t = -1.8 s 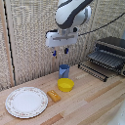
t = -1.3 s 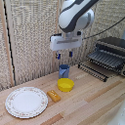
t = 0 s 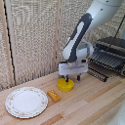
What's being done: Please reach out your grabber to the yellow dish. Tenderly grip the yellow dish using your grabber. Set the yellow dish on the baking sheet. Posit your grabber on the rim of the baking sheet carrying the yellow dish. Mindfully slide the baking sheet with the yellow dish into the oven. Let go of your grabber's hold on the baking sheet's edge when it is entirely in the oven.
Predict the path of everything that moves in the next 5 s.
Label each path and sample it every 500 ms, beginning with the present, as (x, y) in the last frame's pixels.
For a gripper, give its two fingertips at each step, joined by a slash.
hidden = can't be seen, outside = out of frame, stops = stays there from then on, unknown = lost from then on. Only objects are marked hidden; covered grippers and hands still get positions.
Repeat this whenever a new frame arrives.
yellow bowl: (66, 85) (66, 85) (66, 85) (66, 84) (66, 75) (65, 64) (69, 56) (74, 48) (78, 41) (87, 42) (95, 46)
gripper: (79, 80)/(69, 81) (80, 84)/(69, 86) (78, 85)/(70, 86) (75, 85)/(74, 85) (75, 75)/(74, 75) (74, 64)/(74, 64) (74, 52)/(73, 52) (75, 44)/(75, 44) (85, 42)/(84, 42) (94, 44)/(94, 44) (103, 48)/(103, 48)

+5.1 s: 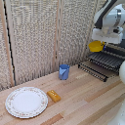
yellow bowl: (96, 46) (99, 49) (102, 51) (102, 54) stops
gripper: (104, 49)/(104, 48) (111, 53)/(111, 53) (112, 54)/(112, 54) (112, 54)/(110, 54) (119, 48)/(111, 47) (121, 38)/(109, 38) (120, 32)/(108, 33) (120, 28)/(107, 29) (121, 25)/(108, 28) outside/(112, 29) (123, 26)/(111, 33)

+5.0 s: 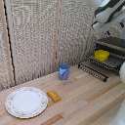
gripper: (123, 26)/(111, 33) (115, 34)/(105, 41) (108, 41)/(99, 48) (102, 46)/(96, 54) (96, 50)/(91, 58) (92, 57)/(87, 65) (98, 59)/(94, 67) (103, 58)/(99, 67) (104, 58)/(101, 67) (103, 61)/(102, 65) (104, 59)/(103, 62)

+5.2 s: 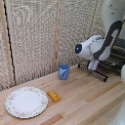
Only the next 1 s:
ridged metal baking sheet: (108, 57) (111, 55) (113, 54)
gripper: (104, 59)/(103, 62) (104, 58)/(103, 61) (108, 58)/(106, 60)

